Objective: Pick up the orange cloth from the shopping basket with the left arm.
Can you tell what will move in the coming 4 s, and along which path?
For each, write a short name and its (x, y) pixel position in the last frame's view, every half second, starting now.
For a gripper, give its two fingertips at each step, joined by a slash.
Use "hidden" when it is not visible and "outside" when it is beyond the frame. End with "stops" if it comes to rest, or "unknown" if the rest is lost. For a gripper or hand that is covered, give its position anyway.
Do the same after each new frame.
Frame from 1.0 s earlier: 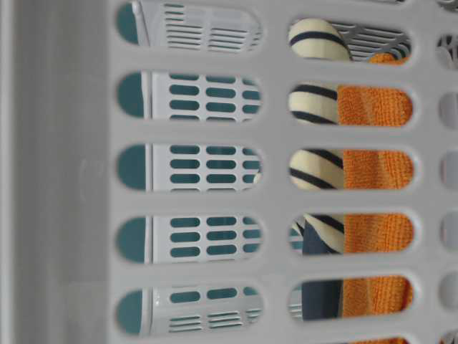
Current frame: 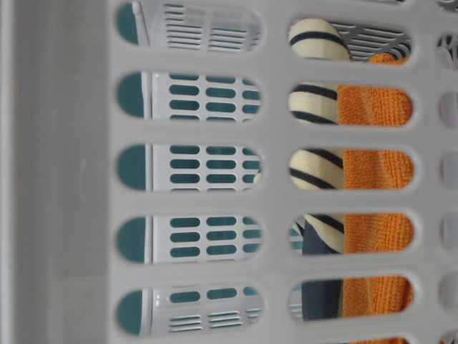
orange cloth: (383, 204) (383, 204) (383, 204) (385, 206) (392, 211) hidden hidden hidden hidden
gripper: outside outside (184, 200)/(199, 212) (327, 200)/(336, 216) (408, 204)/(414, 224) outside outside outside outside

